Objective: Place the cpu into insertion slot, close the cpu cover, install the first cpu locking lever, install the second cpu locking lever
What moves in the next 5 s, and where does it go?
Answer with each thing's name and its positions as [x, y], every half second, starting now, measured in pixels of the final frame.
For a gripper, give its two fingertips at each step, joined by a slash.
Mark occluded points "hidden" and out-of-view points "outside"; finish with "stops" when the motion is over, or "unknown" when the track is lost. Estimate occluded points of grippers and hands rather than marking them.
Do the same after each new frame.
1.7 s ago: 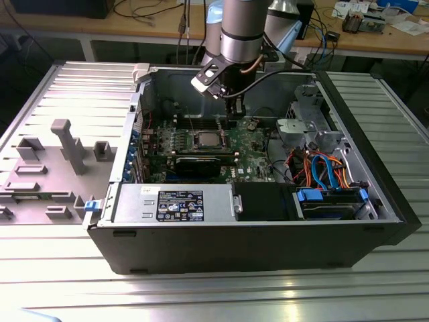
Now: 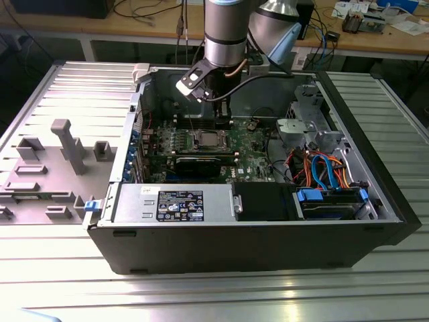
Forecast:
metal CPU locking lever: [220, 136] [219, 136] [218, 137] [217, 137] [216, 137] [215, 138] [214, 138] [213, 139] [212, 140] [211, 141] [210, 143]
gripper: [219, 127]/[219, 127] [214, 129]/[214, 129] [214, 129]/[214, 129] [211, 130]/[211, 130] [210, 130]/[210, 130] [207, 130]/[207, 130] [207, 130]/[207, 130] [206, 130]/[206, 130] [203, 131]/[203, 131] [201, 134]/[201, 134] [199, 136]/[199, 136]

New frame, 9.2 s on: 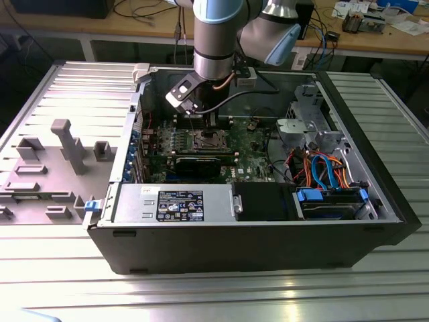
gripper: [207, 136]/[207, 135] [207, 136]/[207, 136] [208, 136]/[208, 136] [208, 136]/[208, 136] [208, 136]/[208, 135] [208, 132]/[208, 132] [209, 128]/[209, 127] [209, 122]/[209, 122] stops

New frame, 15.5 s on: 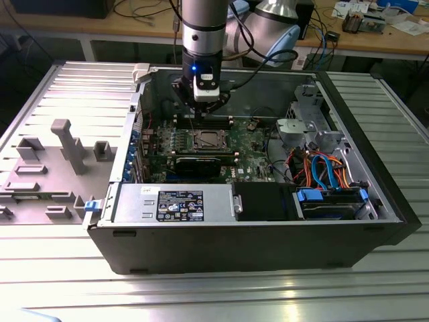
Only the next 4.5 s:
gripper: [198, 121]/[198, 121] [196, 121]/[195, 121] [196, 121]/[195, 121] [196, 121]/[195, 121] [195, 121]/[195, 121] [195, 121]/[195, 121] [194, 121]/[194, 121] [193, 122]/[193, 122] [186, 122]/[186, 122] [185, 122]/[185, 122]

